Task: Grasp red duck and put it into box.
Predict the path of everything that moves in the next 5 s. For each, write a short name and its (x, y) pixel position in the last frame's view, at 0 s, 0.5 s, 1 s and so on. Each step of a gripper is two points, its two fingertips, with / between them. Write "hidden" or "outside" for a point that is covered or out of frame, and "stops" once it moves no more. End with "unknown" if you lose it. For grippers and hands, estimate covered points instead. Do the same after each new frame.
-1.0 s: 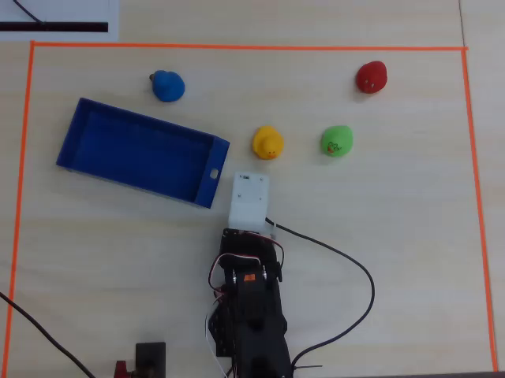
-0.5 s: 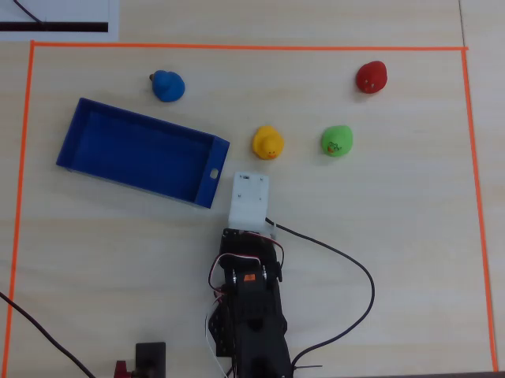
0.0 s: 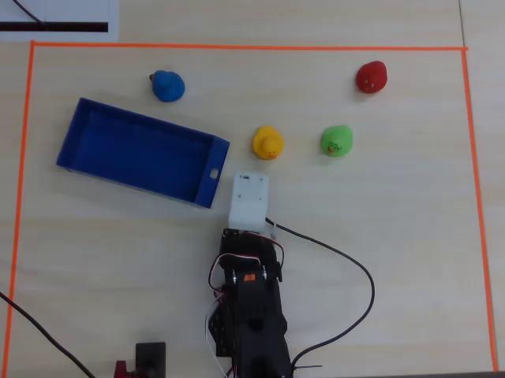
black robot gripper: (245, 209)/(252, 210) (245, 209)/(252, 210) (246, 209)/(254, 210) (266, 175)/(280, 179) (298, 117)/(322, 128) (330, 60)/(364, 76) (346, 44)/(381, 61) (351, 55)/(382, 70) (357, 65)/(384, 78) (368, 71)/(384, 79) (257, 97)/(273, 104)

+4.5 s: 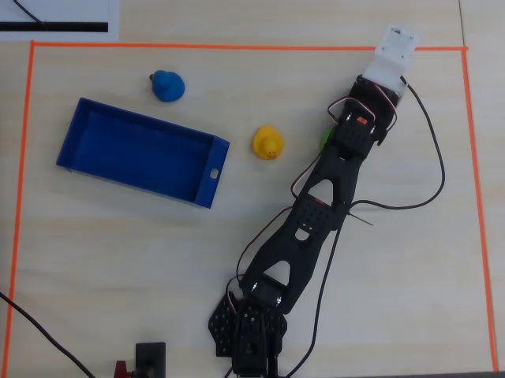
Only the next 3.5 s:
black robot gripper: (368, 71)/(384, 79) (257, 97)/(273, 104) (145, 123)/(163, 130) (116, 154)/(132, 156) (182, 98)/(205, 102) (239, 118)/(252, 119) (249, 160)/(259, 160) (249, 201)/(257, 201)

